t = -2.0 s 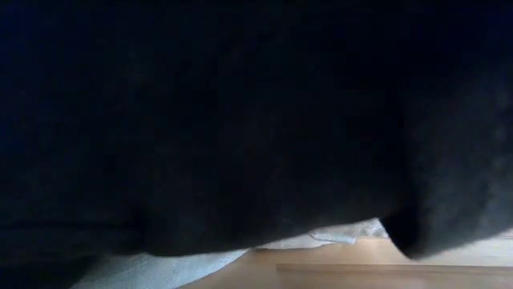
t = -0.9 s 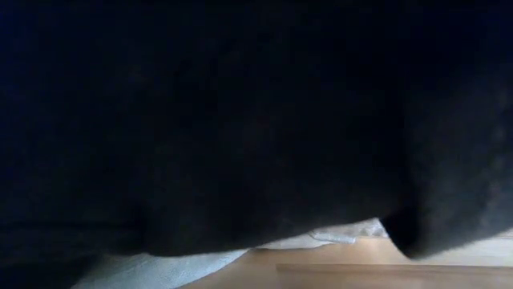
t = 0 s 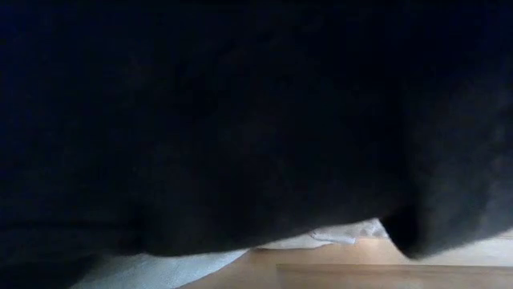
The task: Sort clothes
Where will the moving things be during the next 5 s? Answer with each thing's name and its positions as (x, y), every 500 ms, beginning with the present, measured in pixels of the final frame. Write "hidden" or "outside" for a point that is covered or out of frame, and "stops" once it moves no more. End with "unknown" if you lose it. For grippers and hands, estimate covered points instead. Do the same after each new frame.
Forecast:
black garment: (253, 125) (253, 125) (253, 125) (253, 125) (253, 132) (256, 144) stops

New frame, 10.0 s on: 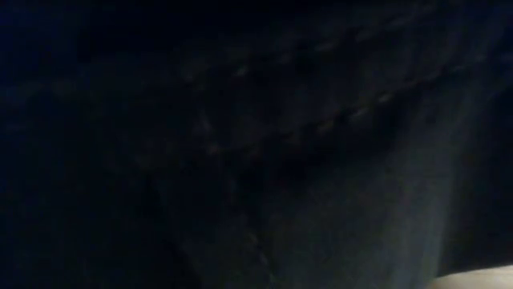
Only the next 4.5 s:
black garment: (254, 143) (254, 143) (254, 143) (254, 143) (254, 143) (254, 143) (253, 142) (251, 141) (245, 116) (224, 18)

